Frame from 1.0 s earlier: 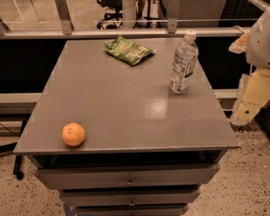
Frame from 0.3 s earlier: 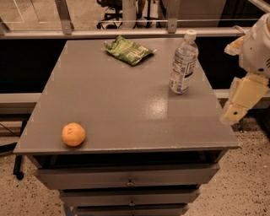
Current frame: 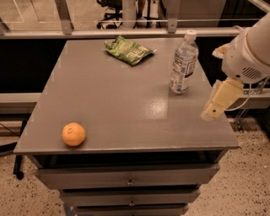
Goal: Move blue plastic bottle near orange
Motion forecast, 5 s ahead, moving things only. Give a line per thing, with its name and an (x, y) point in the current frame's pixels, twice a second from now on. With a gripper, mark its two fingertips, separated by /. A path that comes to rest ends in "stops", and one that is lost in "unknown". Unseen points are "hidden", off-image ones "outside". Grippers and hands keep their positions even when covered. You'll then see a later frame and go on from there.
clear plastic water bottle: (184, 65) (184, 65) (184, 65) (184, 64) (184, 63) (180, 53) (171, 50) (158, 50) (146, 50) (126, 65) (115, 83)
robot gripper with yellow fingers: (205, 117)/(213, 54) (188, 105)/(206, 48) (179, 94)/(206, 43) (174, 85)/(200, 46) (173, 72)/(186, 55) (170, 63)/(182, 48) (161, 60)/(173, 46) (149, 61)/(161, 46) (137, 62)/(149, 46) (117, 78)/(128, 60) (107, 95)/(118, 76)

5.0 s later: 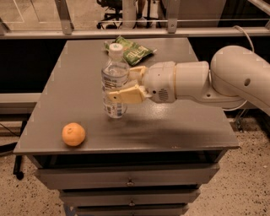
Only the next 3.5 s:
clear plastic water bottle: (115, 83) (107, 92) (103, 100) (101, 103) (98, 103) (95, 103) (95, 106) (95, 106)
robot gripper with yellow fingers: (107, 95)/(118, 76) (99, 104)/(109, 85) (94, 112)/(104, 92) (92, 115)/(102, 94) (89, 115)/(100, 95) (87, 130)/(108, 85) (89, 140)/(113, 80) (113, 128)/(135, 71)

